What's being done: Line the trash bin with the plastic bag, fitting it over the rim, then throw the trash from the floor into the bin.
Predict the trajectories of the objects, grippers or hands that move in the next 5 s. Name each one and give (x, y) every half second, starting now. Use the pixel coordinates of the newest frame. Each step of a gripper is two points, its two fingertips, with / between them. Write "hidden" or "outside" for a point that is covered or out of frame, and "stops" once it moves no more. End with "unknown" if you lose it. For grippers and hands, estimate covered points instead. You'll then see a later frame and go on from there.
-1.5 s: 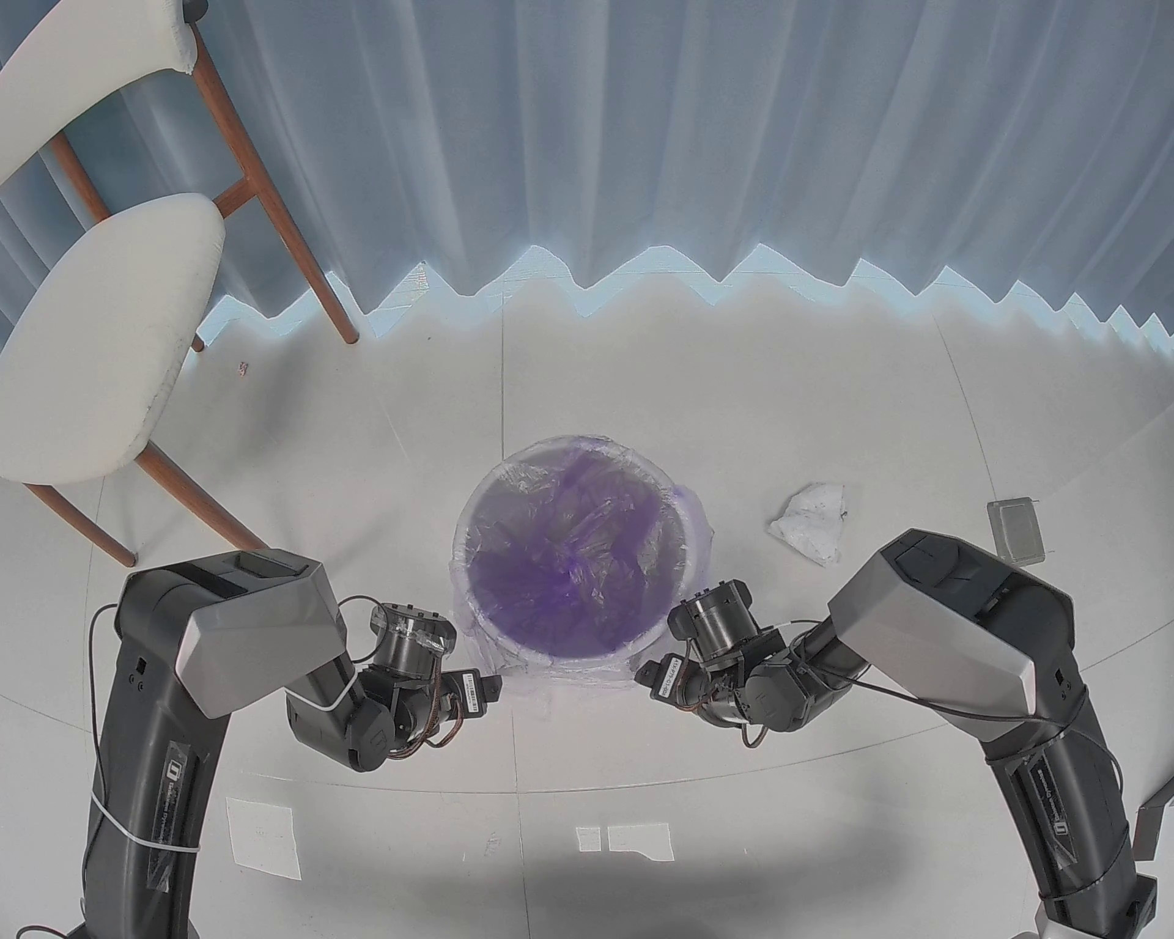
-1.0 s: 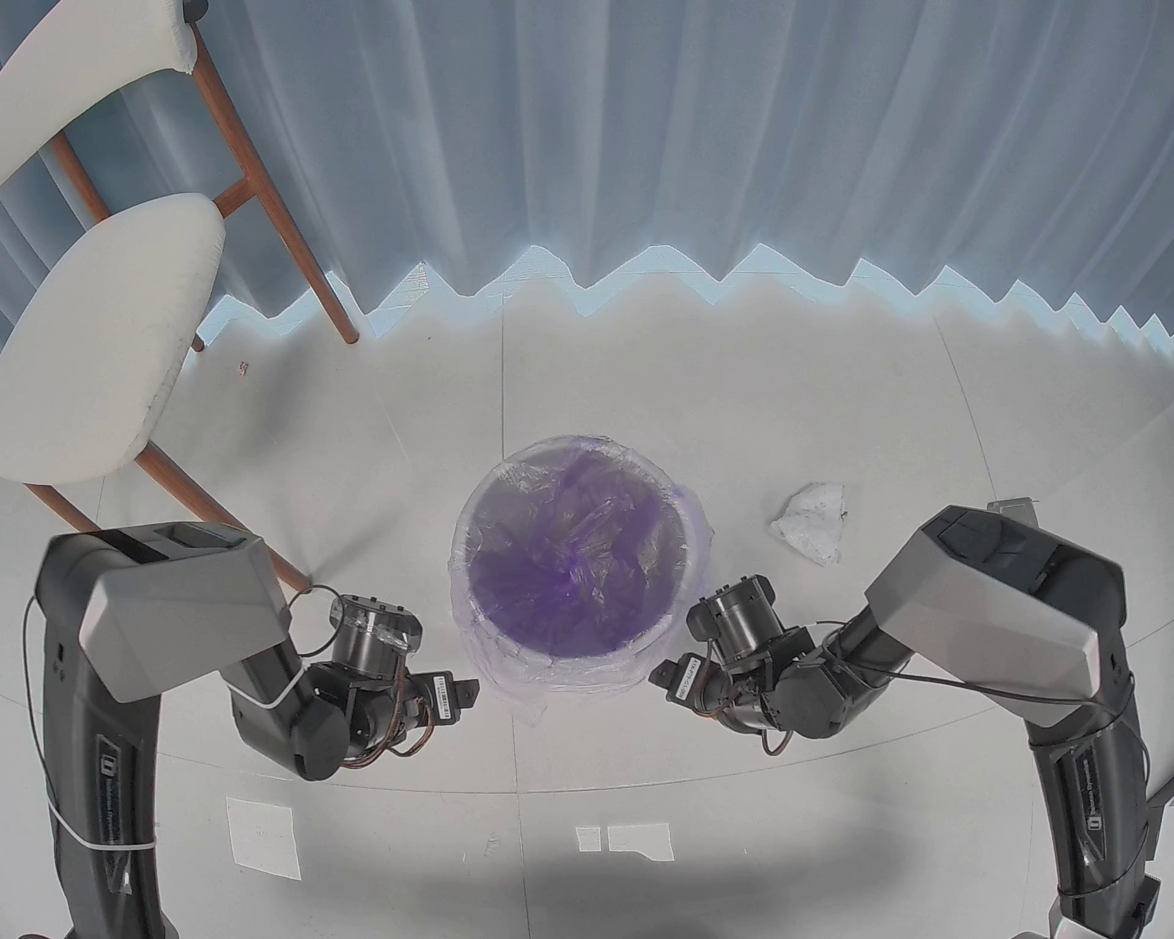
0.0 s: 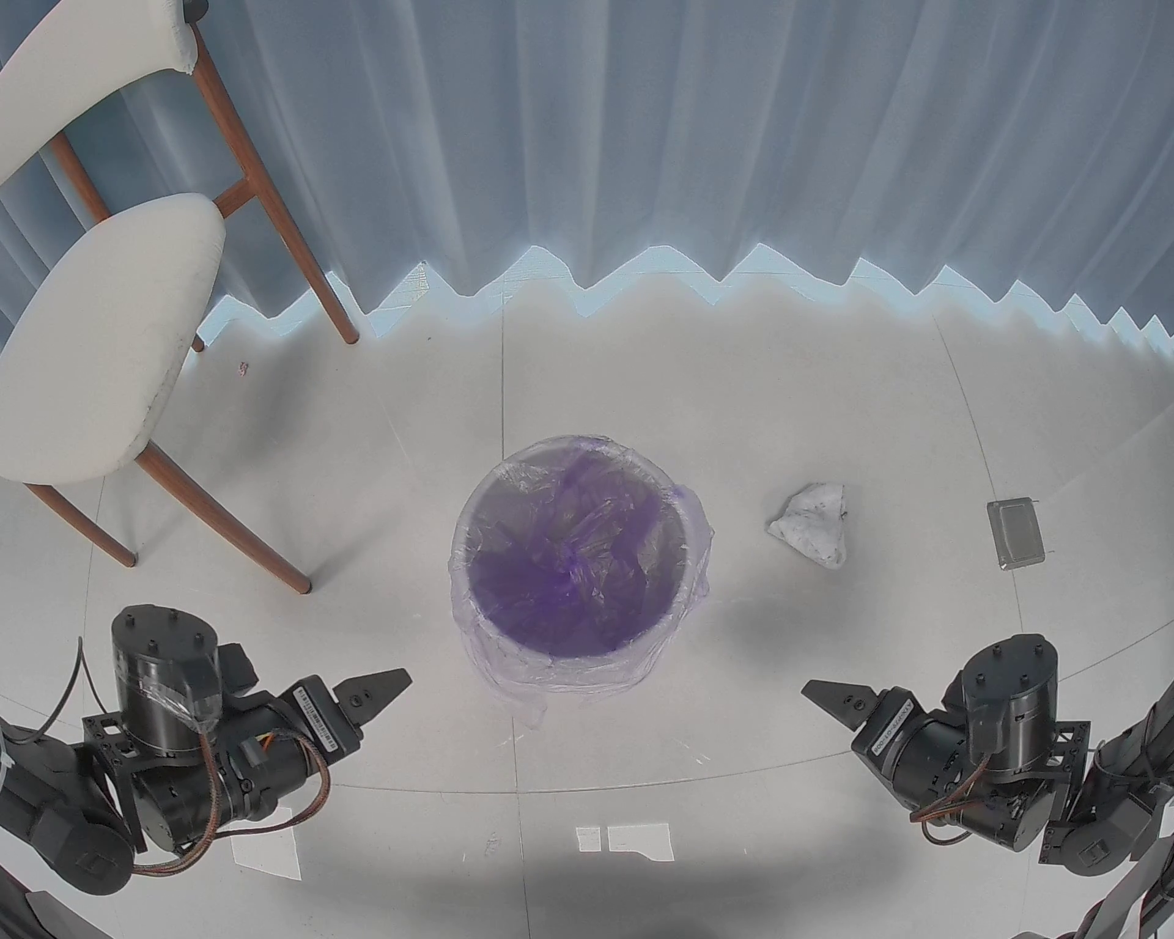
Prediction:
round white trash bin: (574, 554) (580, 554) (585, 555) (591, 556) (587, 578) (563, 605) (522, 670) (463, 675) (450, 640) stops
purple plastic bag: (578, 565) (583, 564) (589, 564) (594, 563) (595, 588) (568, 609) (533, 672) (470, 682) (460, 653) stops
robot's left gripper: (334, 725)/(406, 679) (433, 686)/(499, 605) (484, 689)/(541, 612) (535, 652)/(541, 644) (484, 646)/(493, 639) (454, 605)/(465, 606) (440, 599)/(445, 607) (409, 579)/(425, 609) (364, 537)/(405, 612) (284, 506)/(341, 571) (186, 558)/(262, 602)
robot's right gripper: (806, 698)/(859, 754) (851, 665)/(879, 736) (841, 695)/(876, 759) (833, 708)/(871, 770) (822, 719)/(861, 779) (818, 725)/(859, 783) (819, 725)/(860, 783) (810, 735)/(854, 792) (800, 748)/(846, 801) (759, 795)/(819, 834) (689, 786)/(763, 786)

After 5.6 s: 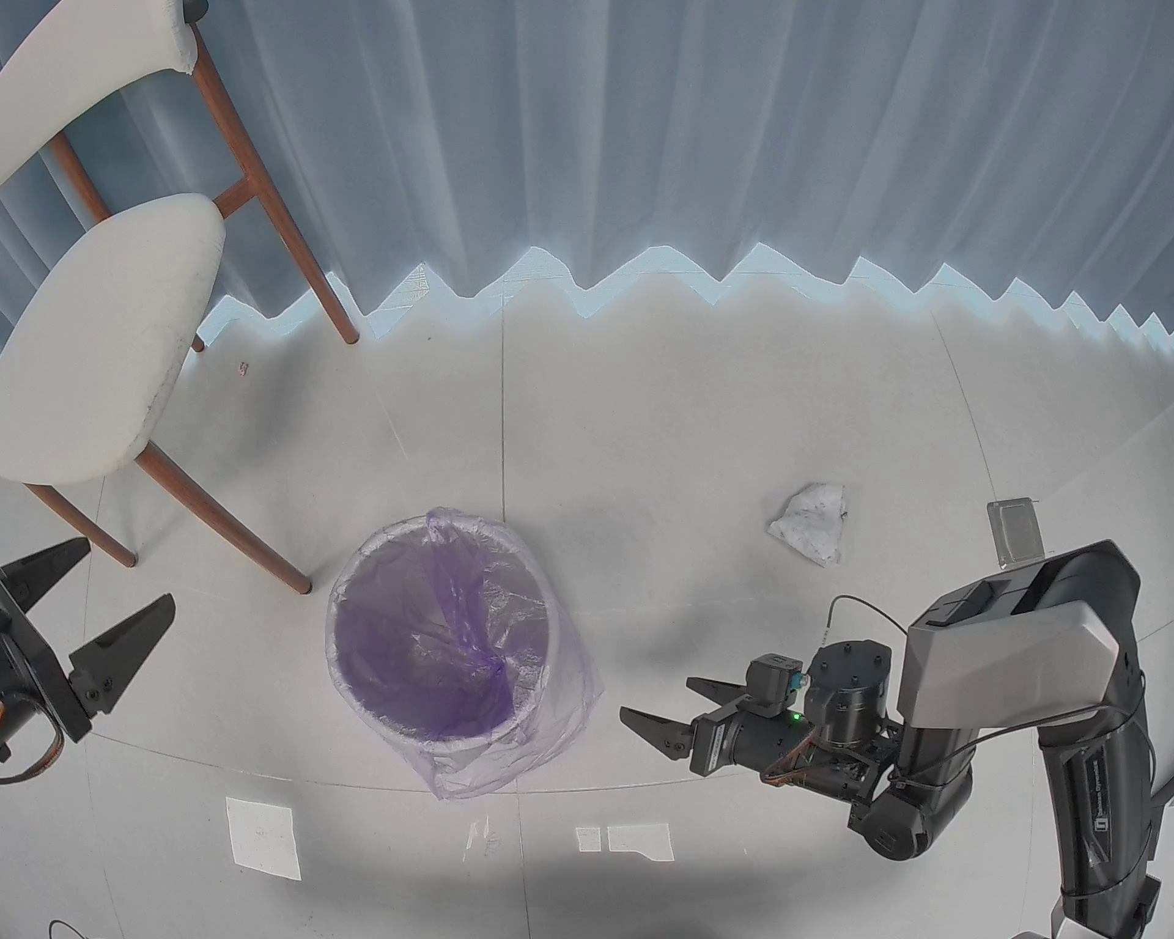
robot's left gripper: (89, 545)/(168, 603) (81, 489)/(163, 544) (85, 473)/(169, 528) (73, 448)/(156, 497) (62, 439)/(143, 481) (64, 444)/(146, 488) (69, 455)/(150, 500) (71, 467)/(153, 516) (68, 522)/(149, 573) (72, 729)/(158, 790) (34, 784)/(111, 810)
robot's right gripper: (626, 720)/(690, 692) (589, 687)/(652, 663) (568, 655)/(631, 634) (564, 630)/(626, 606) (576, 632)/(636, 596) (642, 702)/(696, 664) (670, 612)/(732, 586) (720, 556)/(789, 527) (832, 596)/(902, 567) (949, 648)/(1014, 618) (1016, 648)/(1078, 612)

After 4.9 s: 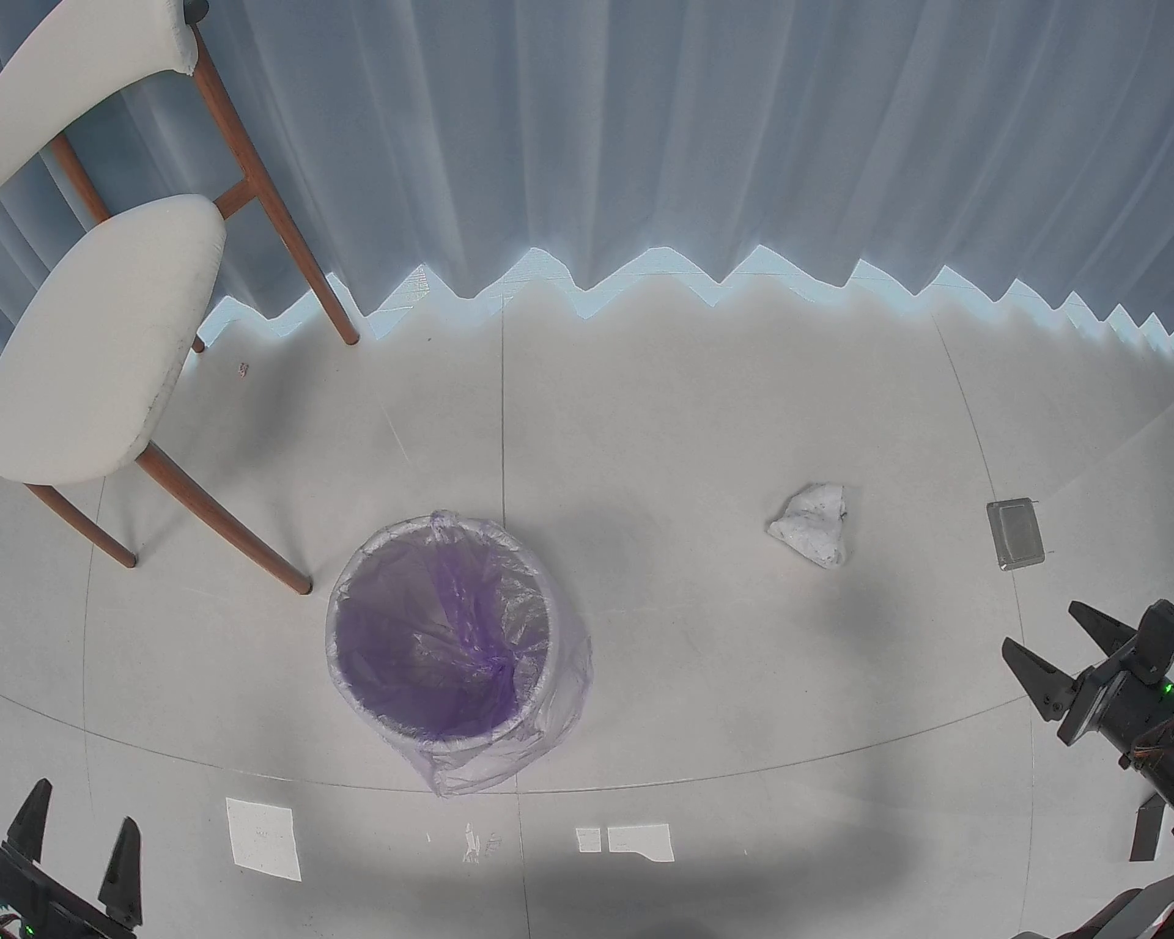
robot's left gripper: (52, 784)/(134, 824) (52, 790)/(135, 830) (76, 800)/(164, 855) stops
robot's right gripper: (1006, 652)/(1069, 617) (1032, 687)/(1094, 641) (1054, 697)/(1110, 653) (1026, 636)/(1082, 601) (995, 661)/(1057, 640) (951, 694)/(1015, 673) (893, 730)/(957, 705) (866, 696)/(929, 673) (845, 638)/(908, 617) (834, 594)/(895, 577) (827, 557)/(886, 544)

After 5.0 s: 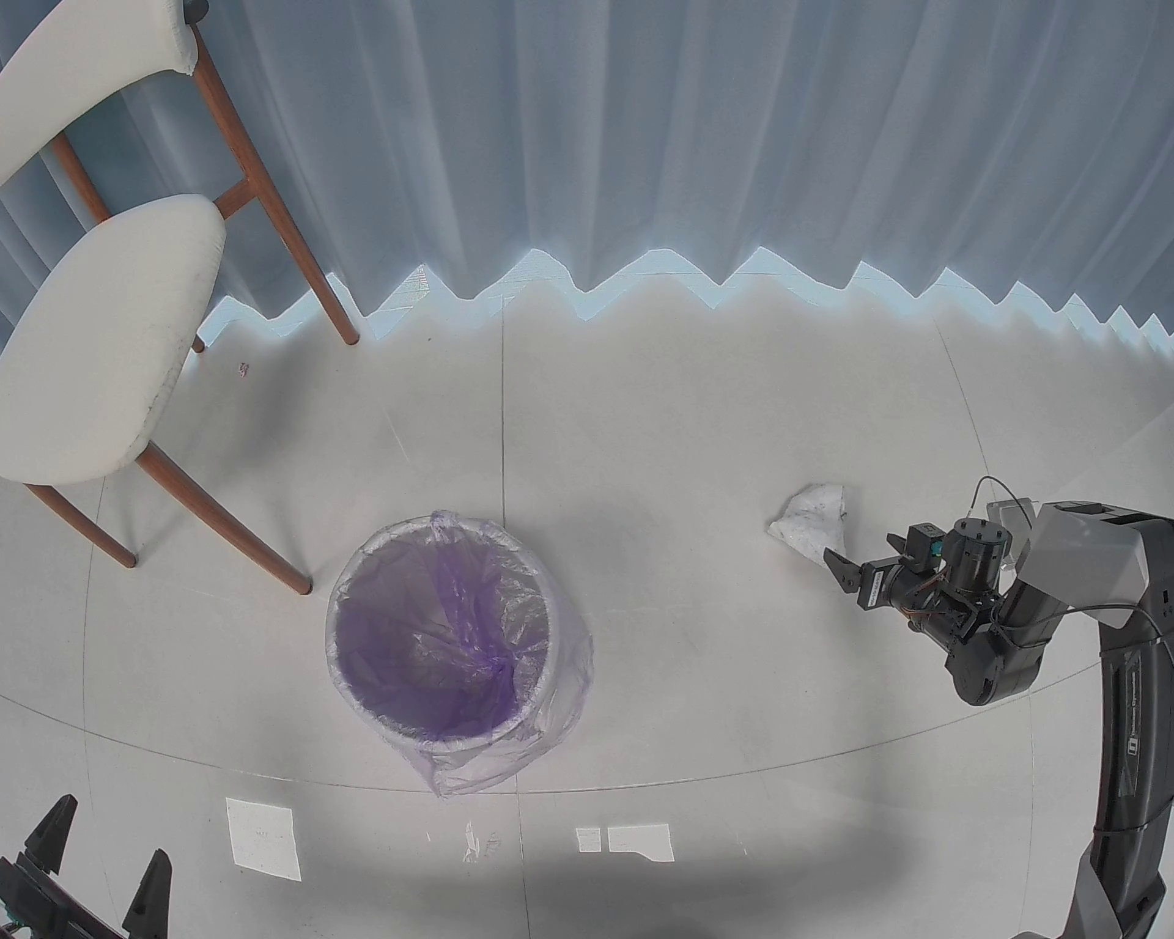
crumpled white paper: (811, 525) (811, 525) (811, 525) (811, 525) (811, 524) (810, 521) (809, 517) (834, 528) (848, 552) (803, 593) (660, 635)
robot's right gripper: (827, 557)/(886, 544) (823, 536)/(881, 525) (833, 515)/(889, 506) (824, 506)/(878, 497) (817, 516)/(871, 507) (810, 523)/(836, 518) (828, 508)/(832, 507) (853, 507)/(857, 506) (876, 550)/(881, 549) (833, 572)/(838, 571) (689, 641)/(695, 639)

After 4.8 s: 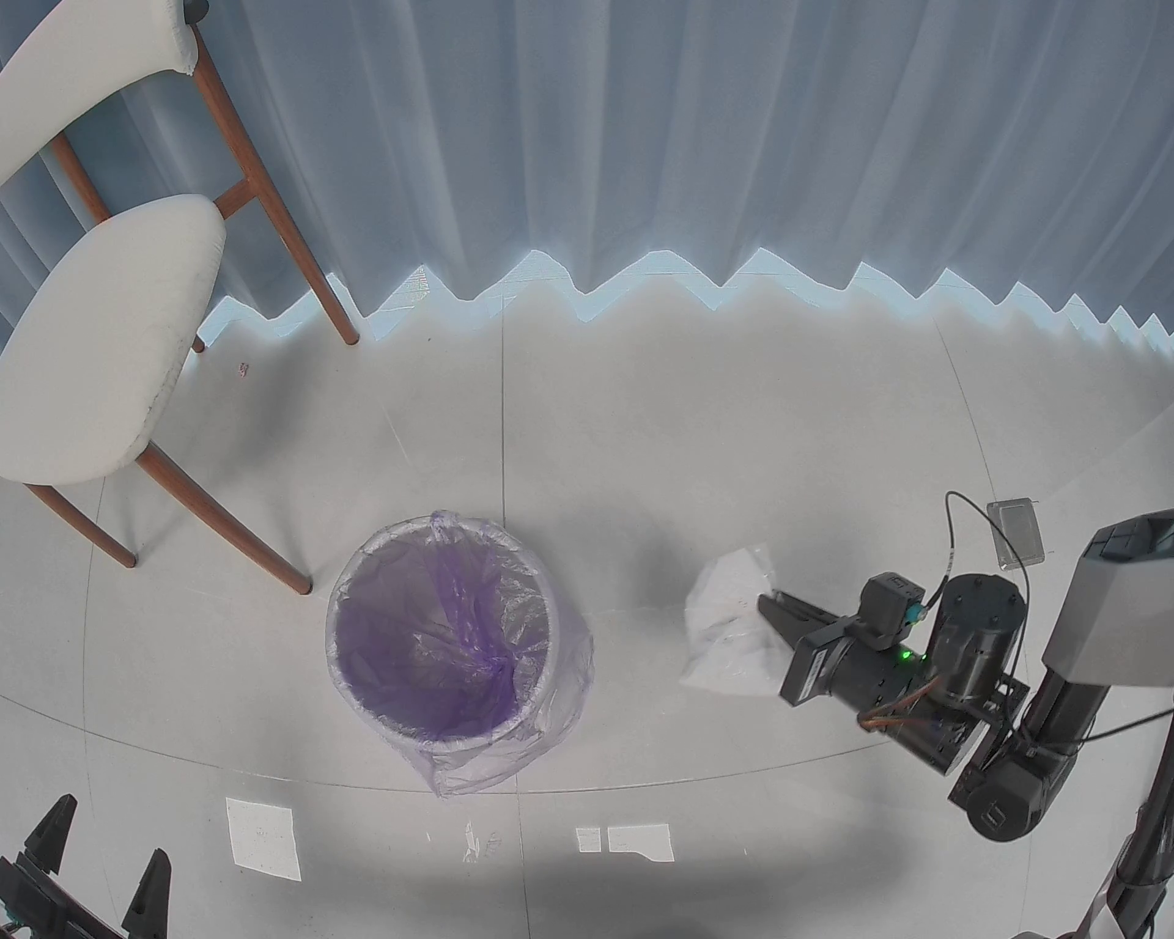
crumpled white paper: (737, 627) (544, 647) (420, 581) (398, 554) (455, 605) (466, 617) (477, 629) (486, 638) stops
robot's right gripper: (760, 609)/(765, 607) (559, 678)/(566, 674) (441, 558)/(448, 554) (415, 532)/(422, 528) (365, 571)/(447, 526) (374, 584)/(482, 534) (493, 565)/(598, 519) (678, 553)/(772, 511) (926, 568)/(995, 526) (1015, 618)/(1079, 567) (1028, 751)/(1094, 687)

